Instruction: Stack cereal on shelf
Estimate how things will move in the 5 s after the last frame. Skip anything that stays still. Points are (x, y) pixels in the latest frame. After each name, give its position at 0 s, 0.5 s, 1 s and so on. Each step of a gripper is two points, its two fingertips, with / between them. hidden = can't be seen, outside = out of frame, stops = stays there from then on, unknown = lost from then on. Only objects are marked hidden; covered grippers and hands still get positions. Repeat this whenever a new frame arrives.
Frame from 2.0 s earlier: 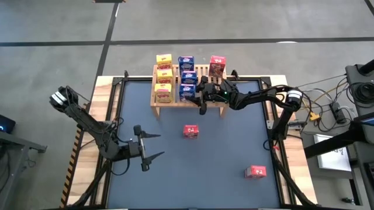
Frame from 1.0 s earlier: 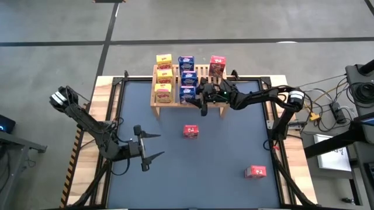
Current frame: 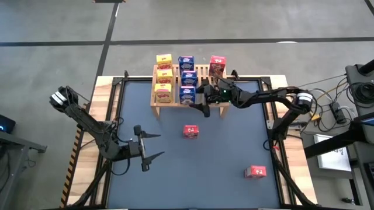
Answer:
robot's left gripper: (161, 136)/(164, 151) (161, 136)/(164, 151) (161, 137)/(164, 151) (162, 134)/(165, 149) (161, 131)/(165, 144) (159, 124)/(164, 137) (157, 121)/(162, 133) (157, 121)/(162, 134) (156, 119)/(161, 130) stops
robot's right gripper: (189, 104)/(189, 92) (197, 108)/(197, 96) (208, 112)/(208, 99) (214, 116)/(212, 103) (211, 115)/(209, 101) (208, 114)/(206, 100) stops

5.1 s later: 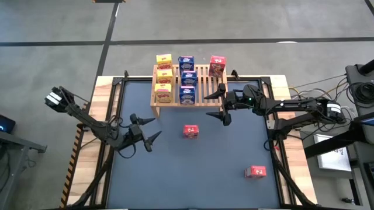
robot's left gripper: (156, 119)/(162, 130) (155, 117)/(161, 128) (155, 117)/(161, 128) (154, 115)/(160, 126) (156, 118)/(162, 130) (159, 121)/(163, 133) (160, 123)/(164, 136) stops
robot's right gripper: (206, 112)/(204, 98) (206, 113)/(204, 99) (206, 113)/(204, 99) (206, 113)/(204, 99) (206, 113)/(204, 99) (206, 113)/(204, 99) (210, 111)/(208, 97) (214, 114)/(212, 100) (218, 122)/(215, 109) (222, 126)/(220, 113) (222, 127)/(220, 113)

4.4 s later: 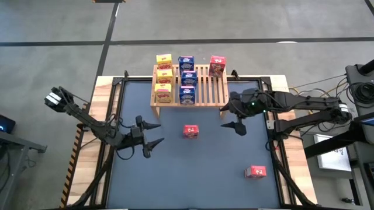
robot's left gripper: (161, 125)/(164, 138) (161, 126)/(164, 138) (164, 126)/(168, 140) (166, 131)/(171, 145) (172, 133)/(176, 149) (165, 128)/(171, 143) (162, 126)/(166, 140) stops
robot's right gripper: (221, 125)/(219, 112) (222, 126)/(220, 113) (226, 132)/(223, 118) (228, 139)/(225, 126) (221, 139)/(217, 125) (213, 134)/(211, 119) (203, 129)/(203, 115) (193, 133)/(193, 121) (190, 135)/(190, 123) (191, 131)/(191, 125) (192, 133)/(192, 127)

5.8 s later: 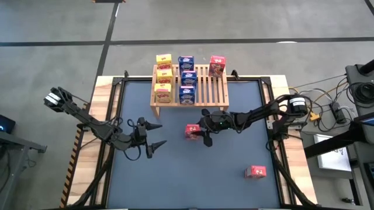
red cereal box: (192, 132) (199, 128) (207, 112) (216, 92) (212, 84) (221, 77) (220, 80) stops
robot's right gripper: (191, 132)/(191, 128) (195, 130)/(194, 125) (212, 113)/(212, 107) (215, 91)/(215, 86) (211, 83)/(211, 78) (220, 76)/(220, 71) (220, 79)/(220, 73) (219, 79)/(219, 73) (215, 80)/(215, 74) (215, 79)/(215, 73) (217, 79)/(217, 70)

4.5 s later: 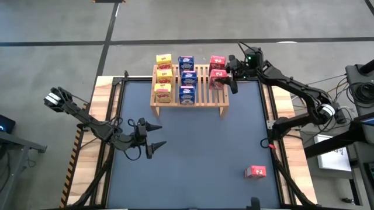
robot's left gripper: (162, 127)/(166, 141) (162, 127)/(166, 141) (162, 127)/(166, 141) (162, 127)/(166, 141) (164, 127)/(167, 140) (165, 121)/(168, 136) (164, 120)/(168, 137) (160, 120)/(164, 135) (157, 121)/(159, 135) stops
robot's right gripper: (215, 79)/(215, 73) (217, 79)/(217, 70) (225, 81)/(225, 70) (232, 84)/(232, 72) (235, 89)/(234, 77) (235, 93)/(233, 82) (237, 102)/(234, 90) (238, 119)/(233, 108) (235, 134)/(228, 123) (230, 148)/(224, 138) (244, 157)/(240, 146)

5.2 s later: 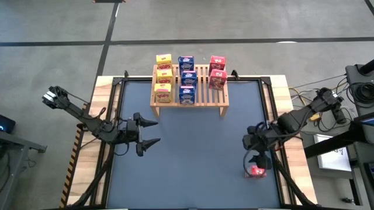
robot's right gripper: (250, 163)/(247, 152) (256, 177)/(255, 165) (255, 177)/(254, 165) (255, 178)/(255, 166) (257, 174)/(258, 159) (256, 176)/(256, 160) (256, 178)/(256, 162) (257, 177)/(257, 163) (257, 178)/(256, 166) (257, 177)/(256, 167) (255, 178)/(254, 169)

